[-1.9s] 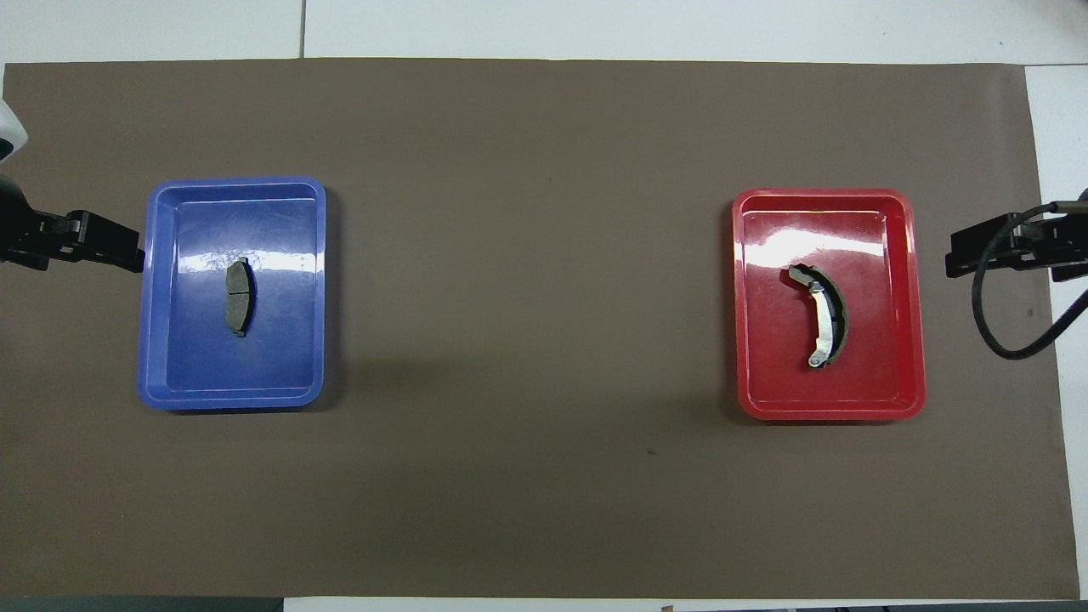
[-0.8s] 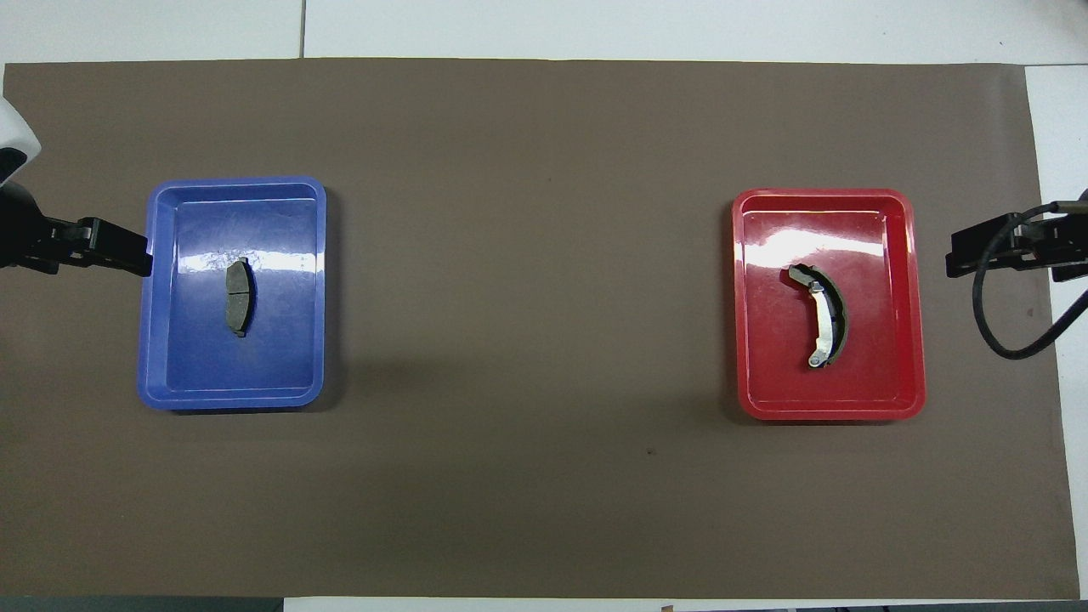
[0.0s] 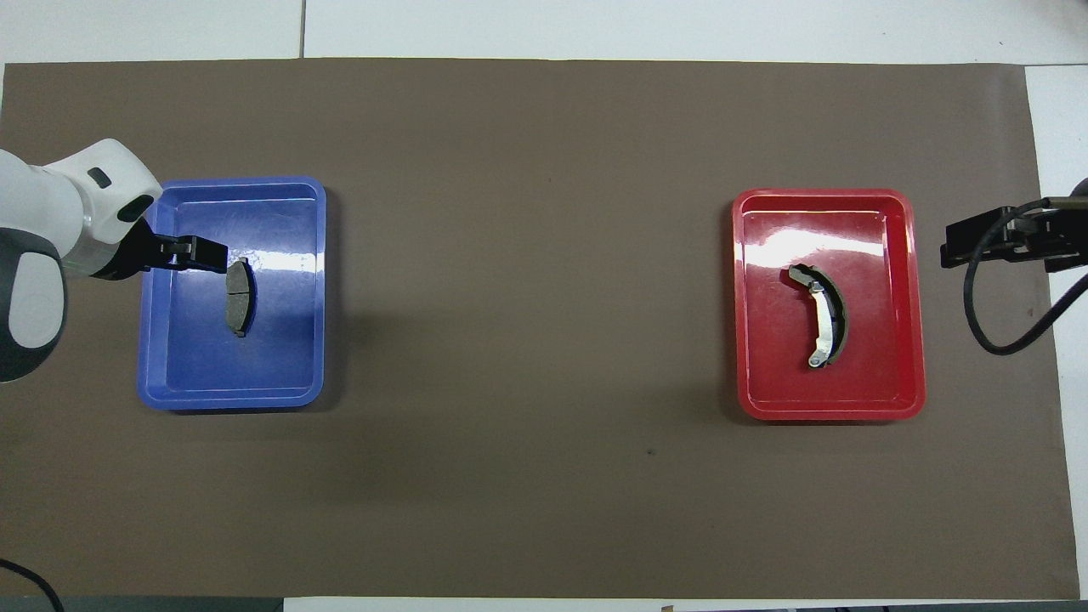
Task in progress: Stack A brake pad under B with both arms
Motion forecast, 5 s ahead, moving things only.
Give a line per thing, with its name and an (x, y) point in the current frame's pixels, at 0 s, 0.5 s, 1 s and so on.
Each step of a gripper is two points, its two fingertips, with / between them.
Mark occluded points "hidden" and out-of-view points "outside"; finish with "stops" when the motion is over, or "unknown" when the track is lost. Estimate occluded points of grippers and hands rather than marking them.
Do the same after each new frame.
small dark brake pad: (238, 297) (238, 297) (238, 297) (236, 297) (235, 282) (304, 259) (441, 281) (516, 293) stops
curved metal brake shoe: (821, 313) (821, 313) (821, 313) (821, 313) (820, 314) (819, 310) (819, 288) (795, 281) (749, 288) (697, 293) (615, 298)
robot's left gripper: (214, 259)/(142, 258) (245, 259)/(183, 260) (254, 278)/(196, 279) (253, 285)/(208, 284) (241, 278)/(217, 277) (324, 245)/(298, 241) (479, 273)/(454, 271) (533, 279)/(509, 279) (529, 280)/(504, 281) (517, 267)/(458, 276) (363, 245)/(297, 245)
robot's right gripper: (1050, 259)/(951, 256) (928, 269)/(852, 267) (873, 291)/(811, 293) (859, 306)/(802, 316) (853, 308)/(802, 320) (842, 306)/(815, 312) (858, 282)/(830, 287) (801, 277)/(772, 281) (780, 282)/(751, 286) (723, 288)/(694, 291) (635, 296)/(605, 297)

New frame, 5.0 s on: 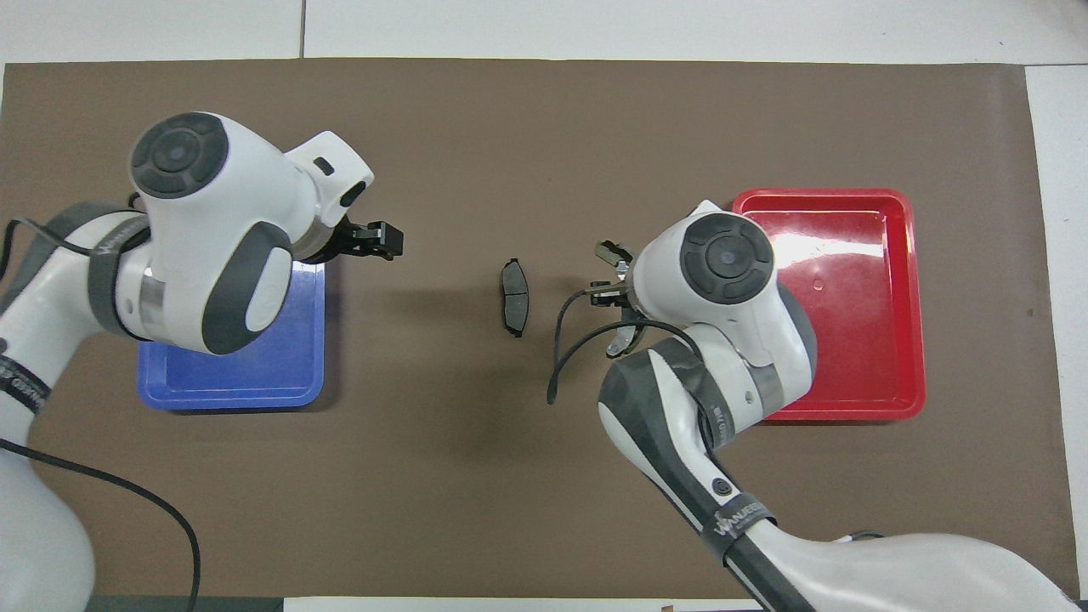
curved metal brake shoe: (624, 297) (534, 301) (519, 304) (514, 305) stops
robot's left gripper: (383, 245)/(317, 247) (203, 253)/(129, 245) (128, 286)/(48, 277) (132, 288)/(49, 281) (136, 286)/(52, 281) (140, 284)/(55, 277) (128, 274)/(40, 268) (130, 270)/(41, 265) (128, 269)/(39, 263) stops
robot's right gripper: (651, 295)/(621, 297) (553, 299)/(524, 299) (544, 300)/(517, 301) (537, 304)/(510, 305) (534, 302)/(507, 303) (534, 302)/(507, 303) (549, 303)/(498, 305) (551, 303)/(493, 305) (572, 266)/(511, 266) (698, 199)/(628, 194) (929, 200)/(840, 194)

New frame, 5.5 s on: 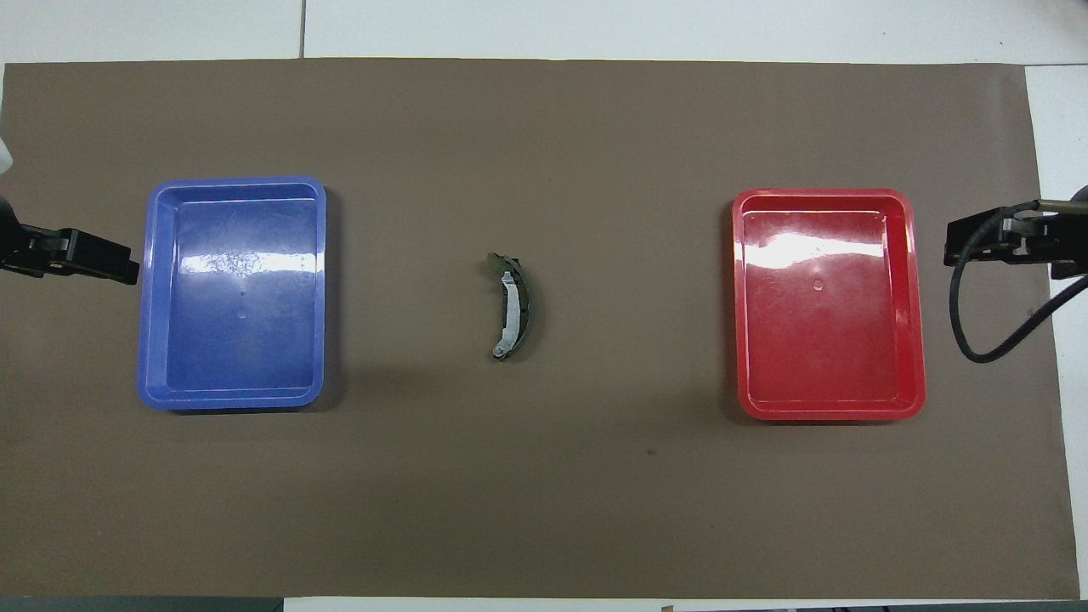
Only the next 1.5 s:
robot's right gripper: (1058, 266)/(956, 254) (1056, 263)/(954, 256) (1067, 276)/(963, 275) (1073, 276)/(970, 275)

